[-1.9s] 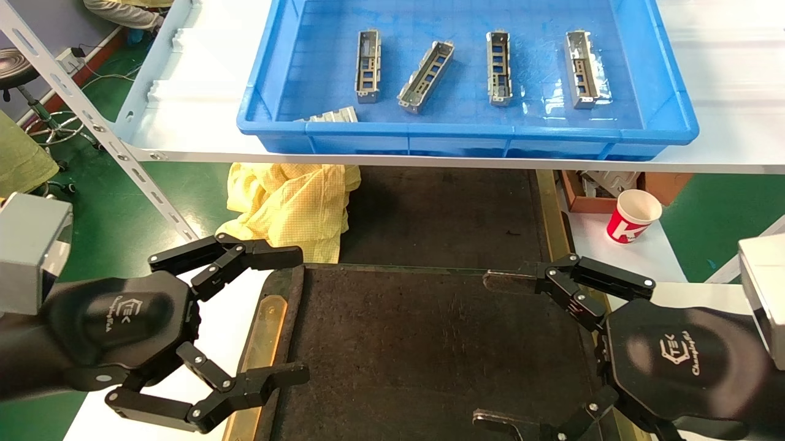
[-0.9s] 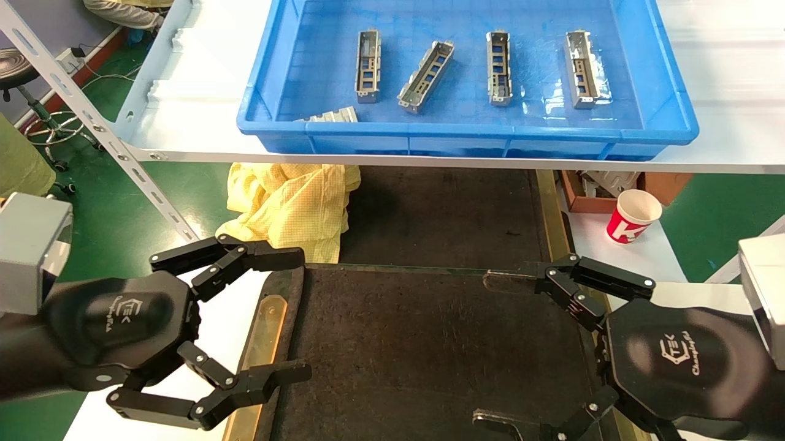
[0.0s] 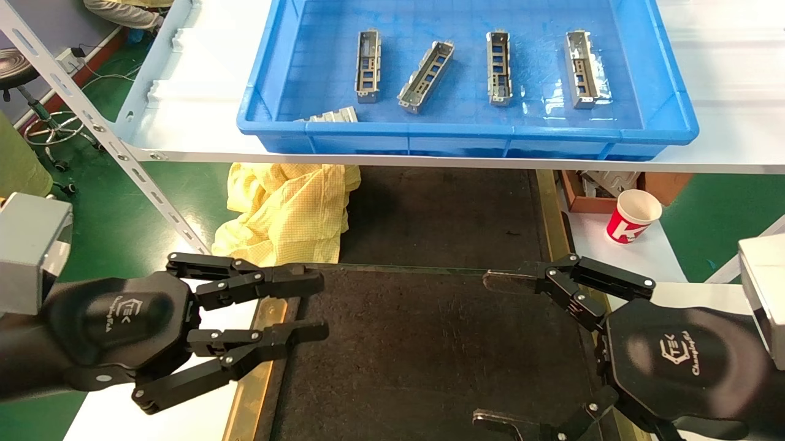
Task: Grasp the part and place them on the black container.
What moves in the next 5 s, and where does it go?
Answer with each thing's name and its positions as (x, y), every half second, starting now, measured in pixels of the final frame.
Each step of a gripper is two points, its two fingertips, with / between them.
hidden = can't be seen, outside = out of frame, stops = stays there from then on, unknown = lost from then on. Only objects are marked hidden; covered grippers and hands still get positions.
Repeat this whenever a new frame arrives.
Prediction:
gray metal frame part: (581, 69) (581, 69) (581, 69) (581, 69) (581, 69) (581, 69) (581, 70) (581, 71) (580, 73) (578, 62) (568, 45)
robot's left gripper: (290, 322)/(288, 276) (293, 305)/(293, 291) (294, 300)/(293, 295) (294, 300)/(293, 296) (294, 300)/(293, 295) (293, 305)/(293, 291) (290, 322)/(288, 276) (279, 343)/(279, 261) (274, 351)/(274, 257) stops
robot's right gripper: (496, 397)/(501, 289) (496, 390)/(501, 282) (502, 165)/(526, 94) (542, 11)/outside (555, 34)/(593, 20) (552, 57)/(591, 45) (542, 69)/(582, 57) (541, 71)/(579, 60) (547, 66)/(571, 59) (551, 43)/(562, 39) (540, 27)/(548, 20)

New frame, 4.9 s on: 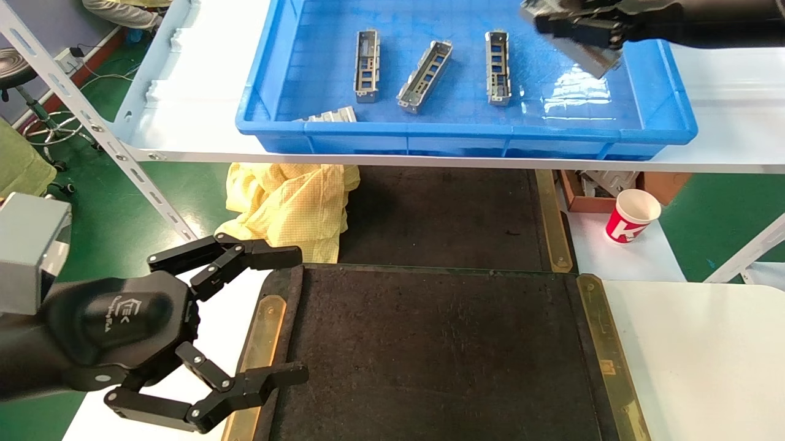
gray metal frame part: (572, 33) (552, 90) (496, 229) (436, 289) (381, 298) (365, 295) (346, 292) (336, 303) (335, 315) (336, 321) (336, 326)
robot's right gripper: (543, 25)/(552, 18) (525, 69)/(531, 58) (482, 216)/(484, 201) (421, 290)/(422, 275) (366, 297)/(368, 284) (343, 301)/(346, 288) (327, 293)/(330, 281) (311, 309)/(314, 297) (314, 320)/(317, 307) (312, 328)/(316, 316) (311, 331)/(315, 315)

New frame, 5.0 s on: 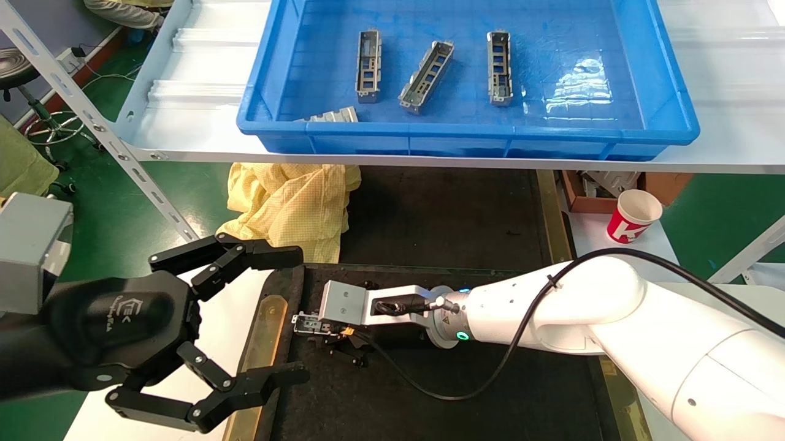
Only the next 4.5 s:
robot's right gripper: (311, 331)/(315, 315) (304, 318)/(314, 287) (298, 309)/(317, 264) (297, 315)/(320, 264) (316, 307)/(342, 254) (367, 307)/(391, 245) (444, 345)/(458, 259) (503, 404)/(506, 294) (499, 401)/(504, 292) (497, 397)/(501, 290)

